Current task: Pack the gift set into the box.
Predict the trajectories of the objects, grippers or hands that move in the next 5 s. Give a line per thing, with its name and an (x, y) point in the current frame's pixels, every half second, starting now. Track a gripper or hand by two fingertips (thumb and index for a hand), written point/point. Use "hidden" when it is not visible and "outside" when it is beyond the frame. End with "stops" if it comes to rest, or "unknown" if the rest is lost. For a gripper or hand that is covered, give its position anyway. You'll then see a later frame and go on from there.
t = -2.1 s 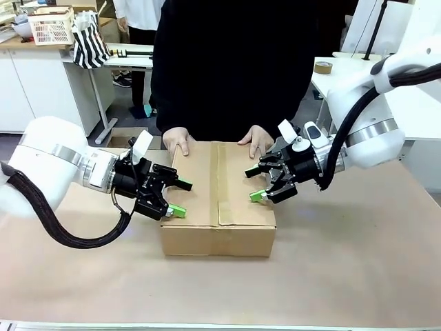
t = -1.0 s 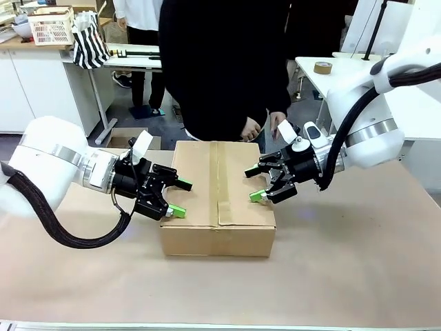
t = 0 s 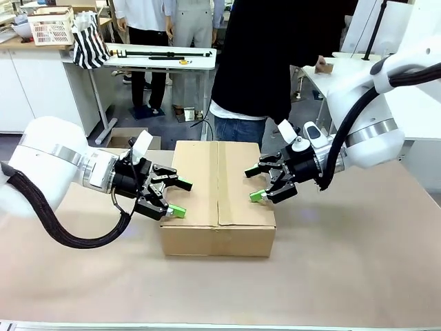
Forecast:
roll of brown packing tape: (324, 68) (298, 52) (276, 48) (259, 62) (250, 69) (241, 70) (240, 74) (240, 80) (240, 84) (237, 85) (232, 90)
hand on the left: outside outside (278, 33)/(286, 37) (258, 44)/(266, 43) (246, 50)/(253, 47) (236, 53)/(242, 50) (232, 54)/(238, 51) (234, 59)/(238, 57) (229, 63)/(233, 62) (226, 65)/(231, 65) (227, 80)/(232, 81)
hand on the right: (318, 70)/(329, 68) (292, 61)/(299, 65) (273, 56)/(272, 65) (263, 58)/(249, 69) (256, 60)/(237, 72) (246, 59)/(226, 73) (245, 61)/(227, 77) (243, 66)/(229, 82) (242, 68)/(239, 80) (237, 69)/(240, 78) (228, 68)/(233, 78)

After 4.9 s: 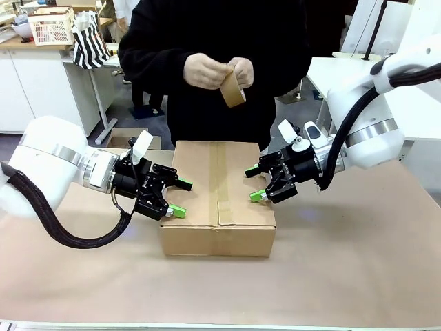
roll of brown packing tape: (233, 87) (228, 102) (223, 116) (221, 131) (221, 137) (223, 140) (223, 128) (223, 111) (220, 111) (219, 114) (218, 116)
hand on the left: (227, 68)/(233, 68) (226, 130)/(226, 134) (224, 193)/(220, 200) (227, 241)/(219, 250) (228, 244)/(220, 254) (236, 222)/(232, 245) (230, 180)/(229, 203) (222, 141)/(225, 161) (224, 142)/(229, 159) (222, 152)/(228, 171) (222, 157)/(228, 177)
hand on the right: (229, 64)/(235, 74) (223, 83)/(224, 90) (217, 101)/(213, 106) (215, 119)/(212, 123) (214, 125)/(213, 131) (216, 125)/(216, 132) (217, 111)/(213, 119) (217, 94)/(208, 102) (214, 94)/(205, 102) (213, 99)/(205, 106) (213, 102)/(206, 108)

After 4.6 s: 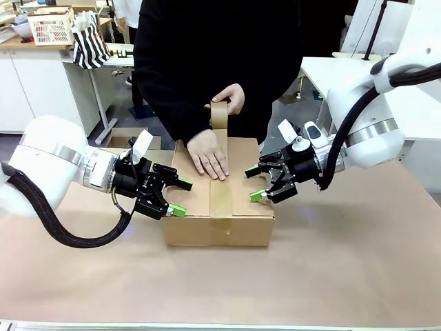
roll of brown packing tape: (219, 115) (218, 116) (218, 121) (219, 128) hidden hidden hidden hidden hidden hidden hidden
hand on the left: (222, 154)/(228, 174) (222, 158)/(229, 177) (222, 161)/(229, 179) (228, 142)/(237, 156) (236, 130)/(250, 140) (238, 131)/(254, 140) (238, 129)/(255, 136) (236, 129)/(252, 136) (238, 130)/(255, 136) (238, 130)/(254, 138) (236, 130)/(253, 139)
hand on the right: (213, 100)/(205, 106) (213, 103)/(206, 108) (214, 111)/(207, 114) (215, 116)/(212, 122) (219, 116)/(219, 125) (222, 115)/(223, 126) (223, 116)/(224, 126) (224, 118)/(225, 128) (222, 125)/(225, 132) (224, 124)/(227, 132) (225, 122)/(228, 131)

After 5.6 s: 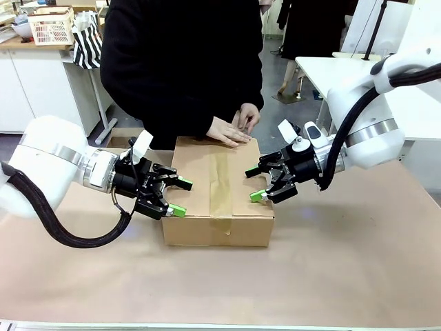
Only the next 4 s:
roll of brown packing tape: (239, 126) (256, 135) (271, 142) (277, 143) (275, 138) (275, 141) (281, 146) hidden hidden
hand on the left: (235, 130)/(251, 138) (224, 135)/(237, 143) (222, 134)/(233, 139) (195, 134)/(199, 139) (157, 141)/(152, 150) (171, 147)/(167, 155) (174, 145)/(171, 153) outside outside
hand on the right: (240, 128)/(249, 132) (260, 138)/(270, 144) (275, 144)/(283, 150) (280, 143)/(286, 149) (278, 140)/(285, 146) (278, 141)/(285, 148) (283, 146)/(289, 151) outside (287, 152)/(294, 154)
robot's left gripper: (185, 214)/(192, 188) (185, 214)/(192, 188) (185, 214)/(192, 188) (185, 214)/(192, 188) (185, 214)/(192, 188) (185, 214)/(192, 188) (185, 214)/(192, 188) (175, 190)/(192, 171) (101, 126)/(128, 145)
robot's right gripper: (246, 177)/(250, 198) (246, 177)/(250, 198) (246, 177)/(250, 198) (246, 177)/(250, 198) (246, 177)/(250, 198) (246, 177)/(250, 198) (246, 177)/(250, 198) (245, 167)/(257, 178) (330, 134)/(336, 120)

